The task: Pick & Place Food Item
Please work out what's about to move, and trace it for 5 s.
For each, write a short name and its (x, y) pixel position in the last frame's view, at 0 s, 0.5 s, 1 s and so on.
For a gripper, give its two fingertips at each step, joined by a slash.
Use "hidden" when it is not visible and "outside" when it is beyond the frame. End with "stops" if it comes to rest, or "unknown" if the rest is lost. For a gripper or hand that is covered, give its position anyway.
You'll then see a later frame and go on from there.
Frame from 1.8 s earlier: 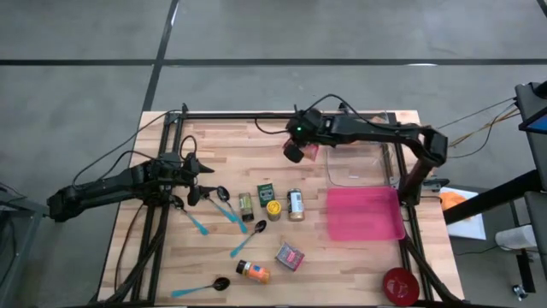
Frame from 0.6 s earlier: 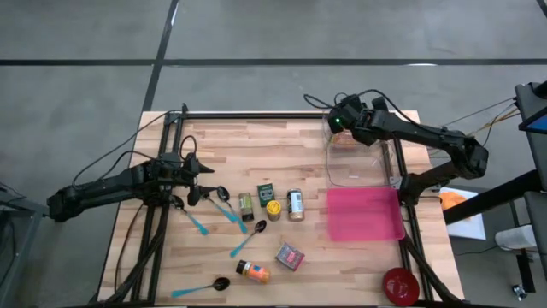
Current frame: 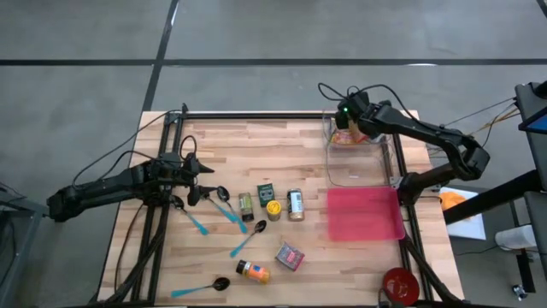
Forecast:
robot's right gripper: (360, 109)/(360, 109) (360, 111)/(362, 110) (355, 112)/(367, 108) (342, 113)/(359, 109) (316, 119)/(328, 109) (305, 137)/(309, 121) (300, 151)/(302, 133) (299, 160)/(308, 146) (300, 172)/(309, 159) (298, 182)/(309, 172) (291, 192)/(306, 183)

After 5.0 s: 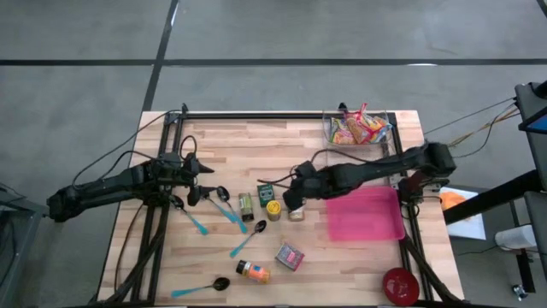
robot's right gripper: (291, 192)/(306, 183) (292, 197)/(307, 190) (289, 199)/(305, 194) (291, 199)/(306, 194) (293, 199)/(306, 194) stops

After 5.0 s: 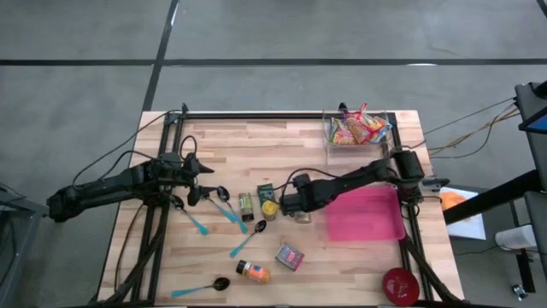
white-labelled spice jar: (302, 208) (303, 210) (305, 210) (304, 209) (303, 208) (308, 203) (324, 191) (339, 179) (362, 169) (371, 165) (368, 166)
robot's right gripper: (293, 200)/(310, 194) (293, 202)/(310, 196) (294, 201)/(308, 197) (294, 201)/(307, 197) (294, 201)/(307, 197) (289, 193)/(302, 187) (303, 176)/(317, 170) (327, 161)/(342, 156) (352, 153)/(368, 149) (363, 150)/(379, 149) (358, 154)/(372, 153)

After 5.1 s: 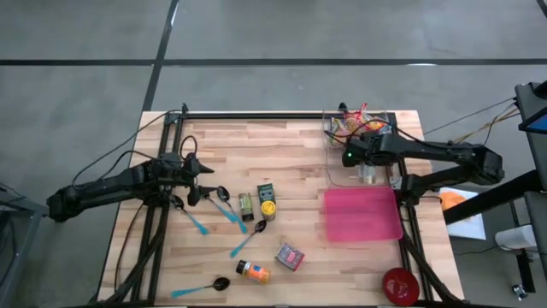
robot's right gripper: (358, 156)/(372, 155) (354, 163)/(368, 161) (351, 162)/(369, 160) (349, 158)/(368, 157) (334, 154)/(349, 150) (301, 184)/(309, 168) (279, 209)/(282, 187) (266, 216)/(268, 195) (264, 222)/(266, 201) (263, 221)/(265, 200) (263, 214)/(265, 201)

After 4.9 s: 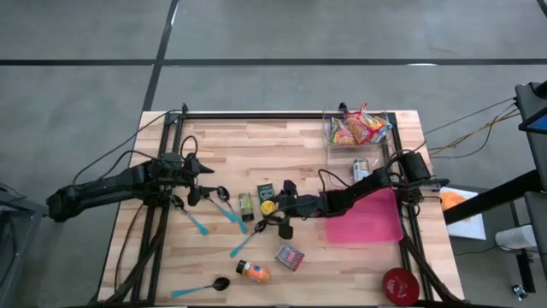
yellow-lidded spice jar: (268, 210) (268, 209) (279, 196) (303, 175) (341, 157) (350, 162) (348, 166) (346, 168) stops
robot's right gripper: (263, 215)/(265, 202) (263, 213)/(265, 201) (265, 207)/(268, 194) (294, 177)/(302, 167) (333, 147)/(343, 142) (341, 150)/(352, 147) (340, 157)/(351, 154) (334, 159)/(345, 156) (333, 160)/(346, 156) (332, 159)/(347, 155) (330, 154)/(343, 149)

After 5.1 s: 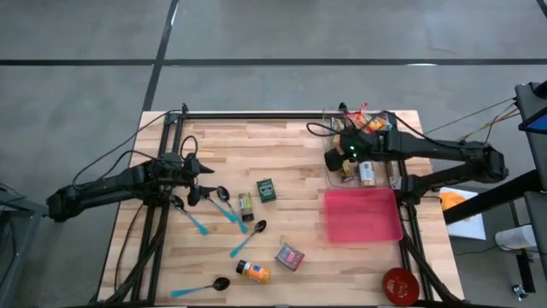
robot's right gripper: (327, 155)/(340, 149) (297, 173)/(307, 164) (269, 180)/(280, 171) (261, 181)/(275, 171) (257, 191)/(272, 179) (256, 192)/(271, 181) (264, 193)/(279, 181) (265, 191)/(280, 180) (268, 190)/(278, 182) stops

